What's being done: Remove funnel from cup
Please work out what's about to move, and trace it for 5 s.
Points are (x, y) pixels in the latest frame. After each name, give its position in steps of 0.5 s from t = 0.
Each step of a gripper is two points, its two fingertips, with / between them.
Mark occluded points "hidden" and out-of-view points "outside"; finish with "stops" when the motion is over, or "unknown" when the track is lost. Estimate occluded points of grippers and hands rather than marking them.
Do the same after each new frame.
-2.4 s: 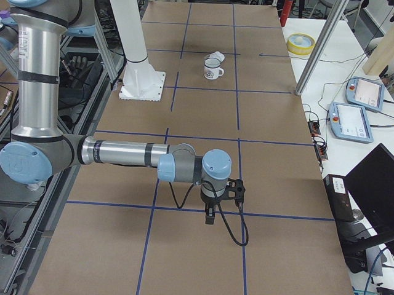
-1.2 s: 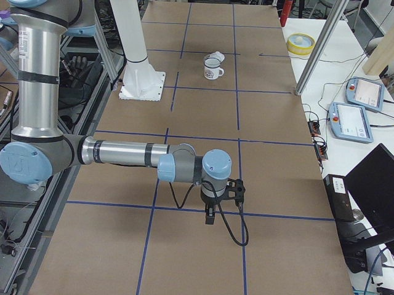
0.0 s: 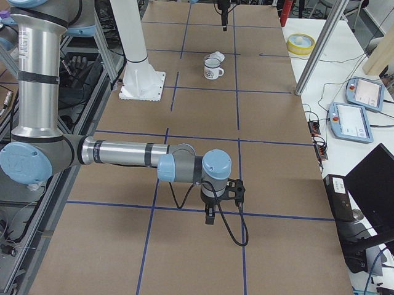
clear glass funnel: (212, 61) (212, 61) (212, 61) (212, 61) (212, 60) (212, 57) (211, 51) (217, 39) (228, 36) (239, 45) (250, 54)
robot's left gripper: (225, 27)/(224, 33) (220, 44)/(220, 51) (216, 57)/(215, 65) (211, 65)/(209, 72) (210, 68)/(209, 71) (211, 67)/(210, 68) (209, 60)/(209, 61) (217, 39)/(217, 39) (231, 37)/(231, 37) (247, 43)/(248, 43) (251, 52)/(252, 52)

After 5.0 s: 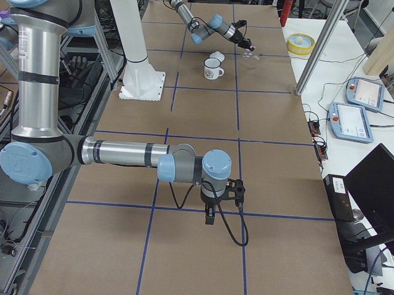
robot's left gripper: (252, 52)/(252, 52) (249, 57)/(249, 57) (248, 57)/(252, 56) (246, 51)/(253, 49) (230, 40)/(235, 42) (220, 42)/(222, 48) (219, 49)/(221, 56) (219, 51)/(220, 57) (218, 51)/(219, 57) (216, 53)/(217, 58) (215, 54)/(216, 58)

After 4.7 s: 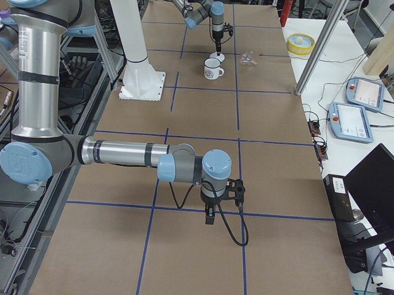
white lid with knob: (217, 57) (217, 57) (217, 57) (217, 57) (217, 57) (217, 57) (217, 57) (217, 57) (217, 56) (218, 54) (223, 37)
robot's left gripper: (216, 53)/(217, 58) (215, 55)/(215, 58) (214, 54)/(215, 58) (214, 54)/(215, 58) (215, 55)/(215, 58) (215, 55)/(215, 58) (215, 55)/(216, 58) (216, 54)/(216, 58) (216, 54)/(216, 57) (217, 52)/(218, 55) (222, 32)/(223, 35)

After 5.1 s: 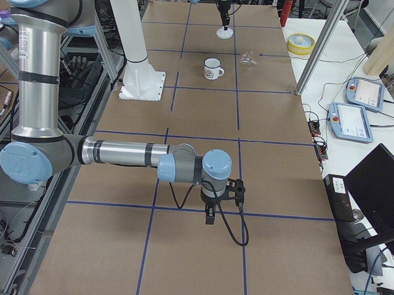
white lid with knob: (225, 33) (219, 45) (213, 57) (211, 60) stops
robot's left gripper: (223, 30)/(224, 32) (218, 42)/(220, 45) (212, 55)/(213, 58) (210, 57)/(212, 60) stops

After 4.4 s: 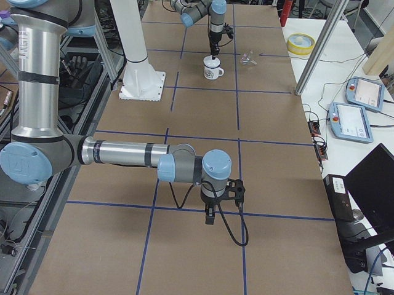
robot's left gripper: (211, 58)/(212, 61) (211, 57)/(213, 61) (211, 53)/(215, 60) (220, 37)/(222, 43) (237, 10)/(236, 17) outside/(231, 1) outside/(221, 0) outside stops

